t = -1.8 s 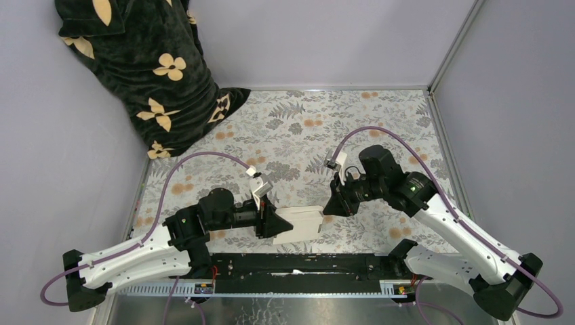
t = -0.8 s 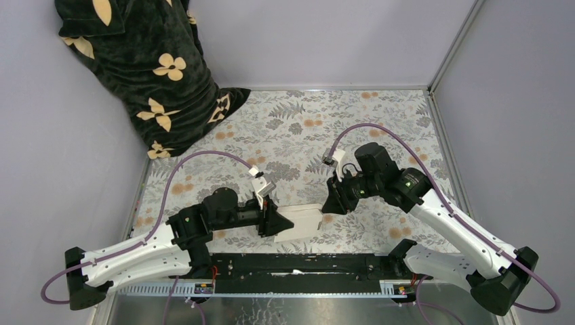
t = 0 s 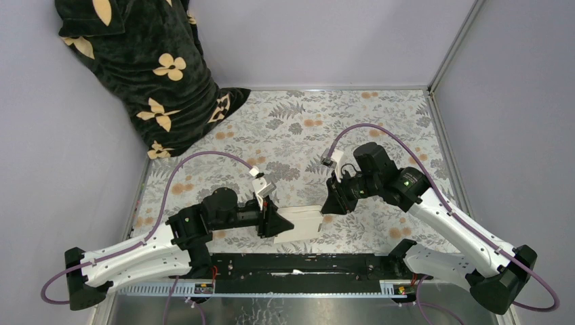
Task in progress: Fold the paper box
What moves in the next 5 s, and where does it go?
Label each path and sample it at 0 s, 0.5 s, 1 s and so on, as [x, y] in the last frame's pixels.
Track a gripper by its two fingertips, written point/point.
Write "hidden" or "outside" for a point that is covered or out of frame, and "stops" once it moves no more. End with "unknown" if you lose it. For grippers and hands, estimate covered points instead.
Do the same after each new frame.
white paper box: [297, 224] [297, 224] [298, 223] [299, 216] [300, 214] [299, 210] [299, 207] [299, 205] [299, 203] [299, 199] [299, 198]
robot's left gripper: [293, 222]/[295, 227] [293, 223]/[295, 227] [292, 221]/[295, 226] [294, 214]/[297, 219] [295, 212]/[299, 217] [295, 208]/[299, 213] [294, 204]/[298, 208] [293, 203]/[297, 208] [293, 203]/[297, 207] [292, 197]/[297, 202] [292, 197]/[297, 201]
robot's right gripper: [322, 211]/[323, 208] [322, 210]/[322, 210] [322, 209]/[322, 209] [323, 202]/[323, 202] [324, 201]/[324, 201] [322, 195]/[322, 195] [320, 189]/[320, 189] [320, 188]/[320, 188] [319, 187]/[319, 187] [317, 181]/[317, 181] [318, 179]/[318, 179]

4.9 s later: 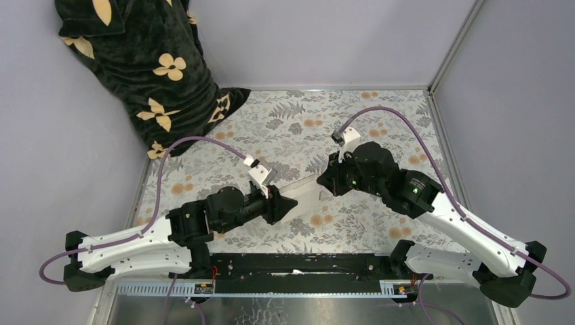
white paper box: [299, 198] [299, 199] [299, 199] [300, 197] [301, 196] [303, 192] [305, 192] [307, 199] [307, 209] stops
robot's left gripper: [293, 196]/[297, 201] [293, 198]/[298, 202] [294, 199]/[298, 203] [295, 197]/[300, 201] [298, 194]/[302, 197] [296, 192]/[301, 196] [298, 189]/[303, 193] [302, 202]/[307, 206] [300, 212]/[305, 216] stops
robot's right gripper: [318, 179]/[318, 179] [319, 180]/[319, 180] [321, 180]/[321, 180] [322, 178]/[322, 178] [323, 178]/[323, 178] [321, 180]/[329, 175] [329, 182]/[342, 175] [339, 169]/[358, 162] [346, 173]/[361, 170] [326, 176]/[333, 173] [328, 178]/[332, 175]

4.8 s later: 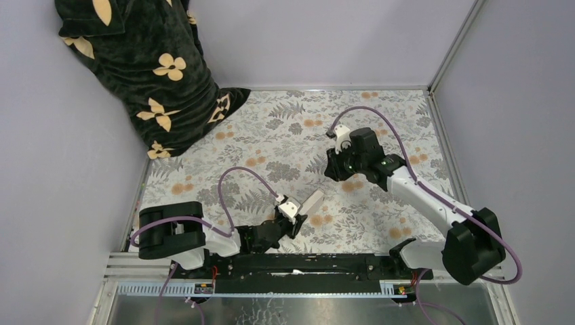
robot's right gripper: [325, 173]/[328, 171] [328, 184]/[332, 179] [323, 184]/[327, 179] [321, 188]/[325, 183] [322, 189]/[325, 186] [322, 188]/[323, 187] stops

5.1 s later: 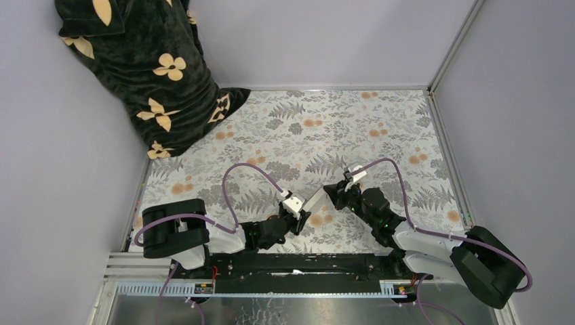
robot's right gripper: [325, 186]/[326, 186] [327, 189]/[337, 185] [320, 173]/[341, 177] [324, 188]/[345, 199] [317, 189]/[337, 202] [316, 189]/[332, 202] [319, 191]/[331, 202] [327, 189]/[336, 201] [328, 190]/[333, 197] stops

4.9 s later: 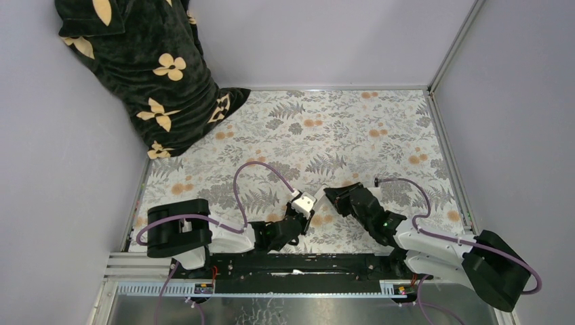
white paper box: [315, 202] [315, 201] [318, 202] [320, 203] [319, 202] [317, 202] [317, 201] [317, 201] [316, 201] [319, 203] [329, 212]
robot's right gripper: [327, 191]/[329, 195] [326, 191]/[327, 194] [343, 202]/[348, 208] [342, 191]/[342, 191] [326, 179]/[326, 179] [331, 191]/[331, 191] [331, 188]/[331, 188] [327, 171]/[327, 171] [321, 188]/[321, 188] [329, 164]/[338, 167] [345, 168]/[365, 166]

